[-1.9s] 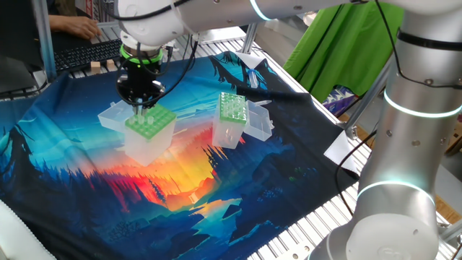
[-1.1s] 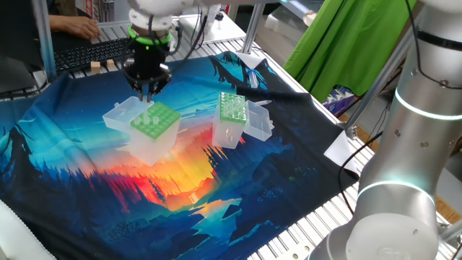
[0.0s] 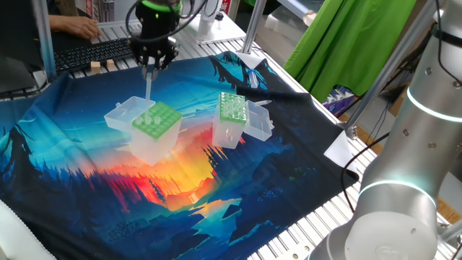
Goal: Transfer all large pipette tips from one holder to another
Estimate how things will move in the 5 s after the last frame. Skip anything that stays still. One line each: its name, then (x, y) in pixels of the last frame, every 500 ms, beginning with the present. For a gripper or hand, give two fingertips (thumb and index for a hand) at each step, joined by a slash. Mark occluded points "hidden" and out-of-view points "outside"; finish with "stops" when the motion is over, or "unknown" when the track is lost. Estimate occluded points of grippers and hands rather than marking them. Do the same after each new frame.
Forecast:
large clear pipette tip: (148, 95) (152, 84) (157, 74) (168, 72) (178, 69) (179, 69) (181, 68) (182, 68) (183, 67) stops
gripper: (148, 75)/(151, 76) (152, 65)/(155, 66) (157, 58)/(161, 58) (170, 56)/(174, 57) (179, 57)/(182, 57) (181, 55)/(185, 56) (182, 54)/(185, 54) (181, 54)/(185, 54) (182, 54)/(185, 55) (182, 55)/(186, 55) (191, 54)/(195, 54)

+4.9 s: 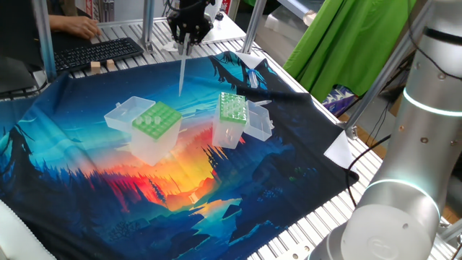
large clear pipette tip: (183, 66) (199, 71) (210, 70) (223, 75) (231, 77) (234, 80) (235, 81) (235, 82) (235, 81) (232, 74) (232, 70)
gripper: (183, 53)/(187, 53) (200, 57)/(203, 57) (212, 55)/(215, 55) (225, 59)/(228, 59) (233, 62)/(236, 62) (237, 65)/(239, 65) (236, 65)/(239, 65) (236, 65)/(239, 65) (236, 65)/(239, 65) (233, 60)/(236, 60) (234, 53)/(237, 53)

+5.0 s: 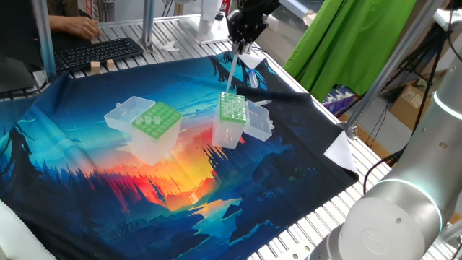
large clear pipette tip: (232, 70) (233, 71) (233, 71) (232, 73) (231, 75) (232, 78) (232, 81) (230, 85) (229, 90) (227, 95) (224, 110)
gripper: (235, 53)/(237, 53) (235, 54)/(238, 54) (234, 54)/(237, 54) (233, 56)/(236, 56) (234, 58)/(236, 58) (234, 62)/(237, 62) (234, 64)/(237, 64) (234, 68)/(236, 68) (232, 72)/(235, 72) (231, 77)/(234, 77) (229, 78)/(235, 78)

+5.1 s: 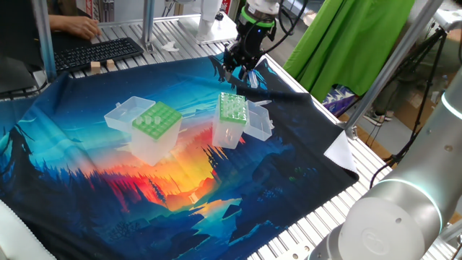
human hand: (96, 30)/(101, 34) (92, 12)/(97, 17) outside outside outside outside outside outside (51, 16)/(53, 22) stops
gripper: (229, 79)/(236, 78) (222, 73)/(226, 73) (200, 76)/(200, 76) (187, 83)/(187, 83) (183, 87)/(183, 87) (182, 89)/(182, 89) (181, 90)/(181, 90) (176, 95)/(176, 95) (174, 97)/(174, 97) stops

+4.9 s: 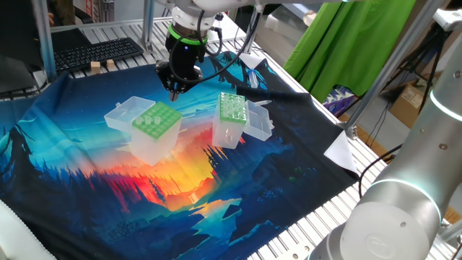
human hand: (52, 16)/(53, 22) (57, 16)/(59, 22) (84, 16)/(90, 22) (89, 20)/(93, 24) stops
gripper: (172, 99)/(172, 99) (172, 99)/(172, 99) (171, 99)/(171, 99) (171, 101)/(171, 101) (165, 107)/(167, 108) (159, 110)/(165, 112) (158, 111)/(164, 114) (154, 112)/(160, 115) stops

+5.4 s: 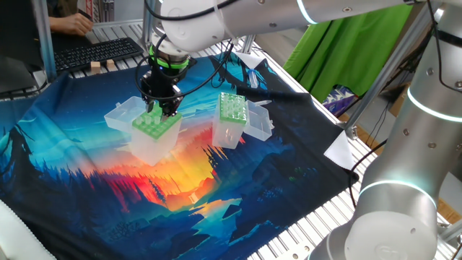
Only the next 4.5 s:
large clear pipette tip: (156, 137) (156, 137) (155, 137) (155, 135) (158, 127) (160, 115) (162, 98) (162, 86) (167, 78) (178, 74)
gripper: (150, 111)/(161, 118) (151, 113)/(162, 120) (152, 115)/(161, 121) (155, 117)/(158, 118) (156, 111)/(160, 113) (160, 102)/(163, 103) (161, 88)/(165, 89) (162, 73)/(166, 74) (164, 64)/(168, 64) (174, 60)/(178, 61)

